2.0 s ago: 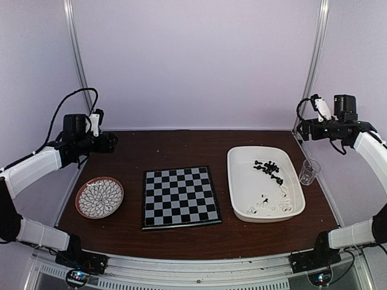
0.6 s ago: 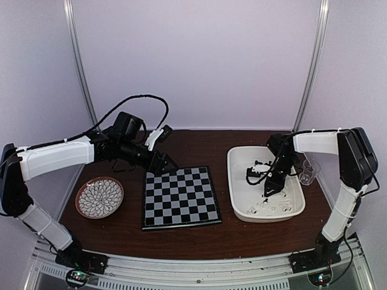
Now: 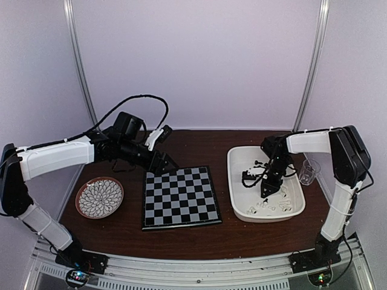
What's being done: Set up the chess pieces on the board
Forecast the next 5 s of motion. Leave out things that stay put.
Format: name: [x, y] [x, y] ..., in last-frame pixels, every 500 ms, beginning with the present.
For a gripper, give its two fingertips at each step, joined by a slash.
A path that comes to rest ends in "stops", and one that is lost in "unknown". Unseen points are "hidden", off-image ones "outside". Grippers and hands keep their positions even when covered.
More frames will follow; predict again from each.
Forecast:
white chess pawn: [263, 196] [257, 151] [243, 126] [243, 120] [244, 117] [244, 117] [241, 117] [202, 123] [170, 166] [158, 199] [157, 210]
robot's left gripper: [169, 164]/[178, 169] [188, 153]/[200, 161] [222, 126]/[232, 130] [234, 119]/[241, 121] [240, 116]/[245, 118] [242, 117]/[245, 118] [243, 119]/[245, 119] [207, 128]/[208, 128] [166, 167]/[167, 166] [157, 201]/[158, 200] [159, 211]/[160, 209]
robot's right gripper: [263, 197]/[263, 194] [257, 156]/[258, 154] [242, 122]/[242, 122] [241, 111]/[241, 112] [242, 110]/[242, 112] [242, 111]/[242, 112] [243, 111]/[242, 114] [263, 113]/[264, 114] [258, 129]/[261, 127] [250, 143]/[254, 139] [247, 147]/[250, 143]

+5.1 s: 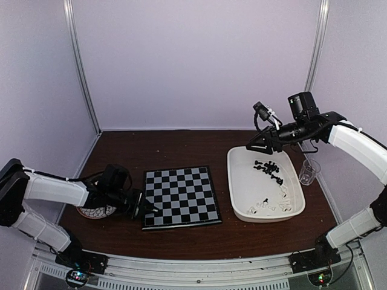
white chess pawn: [157, 211] [151, 212] [151, 212] [145, 217] [150, 213] stops
robot's left gripper: [157, 211]/[158, 209] [152, 211]/[152, 210] [152, 211]/[152, 210] [147, 218]/[147, 216] [151, 213]/[152, 212] [152, 213]/[153, 211] [150, 217]/[151, 213] [151, 215]/[151, 213] [151, 214]/[152, 211] [150, 211]/[151, 203] [135, 156]/[143, 152]

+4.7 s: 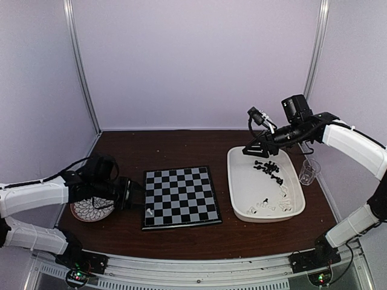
white chess pawn: [149, 211] [149, 211] [149, 211] [149, 211] hidden hidden hidden hidden [160, 201] [180, 180] [189, 182]
robot's left gripper: [145, 203]/[147, 191] [137, 161]/[144, 164] [144, 192]/[144, 200] [146, 203]/[143, 211] [149, 205]/[147, 212] [153, 208]/[150, 215] [151, 207]/[148, 213] [150, 208]/[149, 211] [155, 190]/[155, 193] [180, 182]/[181, 183] [189, 181]/[190, 182]
robot's right gripper: [243, 152]/[246, 148] [243, 154]/[246, 149] [246, 154]/[249, 149] [247, 155]/[249, 149] [247, 155]/[249, 149] [247, 155]/[249, 149] [247, 155]/[249, 150] [248, 156]/[250, 150] [248, 156]/[250, 150] [216, 181]/[216, 174] [195, 181]/[196, 175]

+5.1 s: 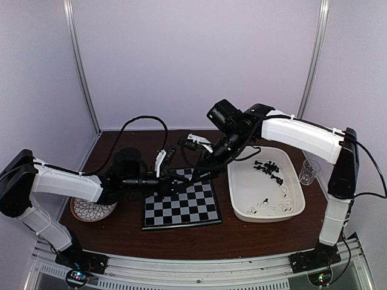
white chess pawn: [191, 182] [192, 183] [194, 184] [201, 187] [208, 199] [210, 204] [210, 206] stops
robot's left gripper: [189, 182]/[190, 183] [192, 182]/[193, 183] [194, 183]/[195, 185] [184, 183]/[189, 191] [136, 160]/[151, 171] [132, 160]/[148, 170] [132, 160]/[148, 170] [132, 160]/[148, 170] [134, 161]/[149, 171] [141, 169]/[153, 179] [142, 170]/[153, 179]
robot's right gripper: [193, 181]/[195, 176] [193, 181]/[194, 178] [194, 181]/[195, 180] [201, 184]/[201, 183] [211, 199]/[211, 198] [209, 203]/[209, 201] [210, 206]/[210, 204] [210, 209]/[211, 203] [244, 163]/[246, 158] [280, 177]/[282, 174] [281, 185]/[282, 183]

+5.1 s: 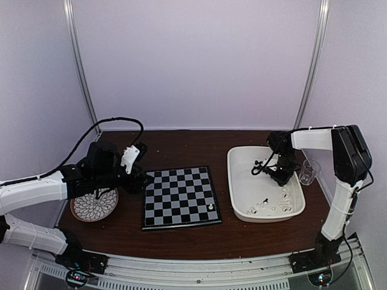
white chess pawn: [282, 195] [282, 195] [282, 195] [281, 197] [279, 200] [275, 194] [251, 189] [243, 187] stops
robot's left gripper: [142, 170]/[153, 179] [143, 171]/[154, 180] [144, 171]/[154, 181] [144, 171]/[154, 181] [144, 172]/[155, 181] [160, 164]/[169, 171] [205, 163]/[212, 163] [231, 178]/[236, 175] [236, 182]/[241, 179] [239, 183]/[242, 181] [241, 183]/[242, 183]
robot's right gripper: [281, 185]/[282, 183] [281, 187]/[283, 185] [281, 193]/[284, 190] [279, 193]/[282, 190] [278, 199]/[281, 197] [275, 194]/[277, 192] [253, 186]/[253, 183] [244, 188]/[244, 185] stops

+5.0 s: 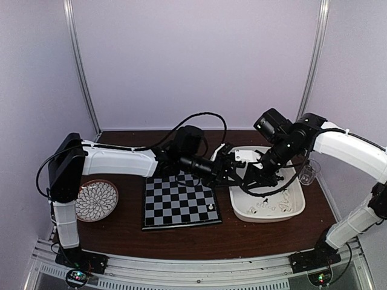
white chess pawn: [241, 185] [220, 180] [211, 188] [207, 198] [204, 208] stops
white chess piece: [285, 193] [285, 193] [285, 193] [285, 193] [285, 193] [285, 193] [285, 193] [284, 190] [281, 185] [277, 179] [274, 173]
robot's left gripper: [241, 183]/[242, 183] [217, 177]/[218, 177] [191, 190]/[192, 191] [196, 203]/[197, 203] [202, 206]/[203, 206] [202, 205]/[205, 209] [200, 198]/[206, 206] [196, 175]/[204, 184] [195, 178]/[203, 186] [196, 180]/[204, 188] [200, 179]/[208, 187]
robot's right gripper: [244, 189]/[243, 185] [256, 186]/[257, 174] [266, 190]/[268, 180] [265, 190]/[268, 180] [265, 190]/[268, 179] [265, 189]/[268, 179] [270, 180]/[273, 172] [283, 187]/[286, 183] [285, 196]/[287, 192] [284, 200]/[287, 196] [278, 186]/[280, 183]

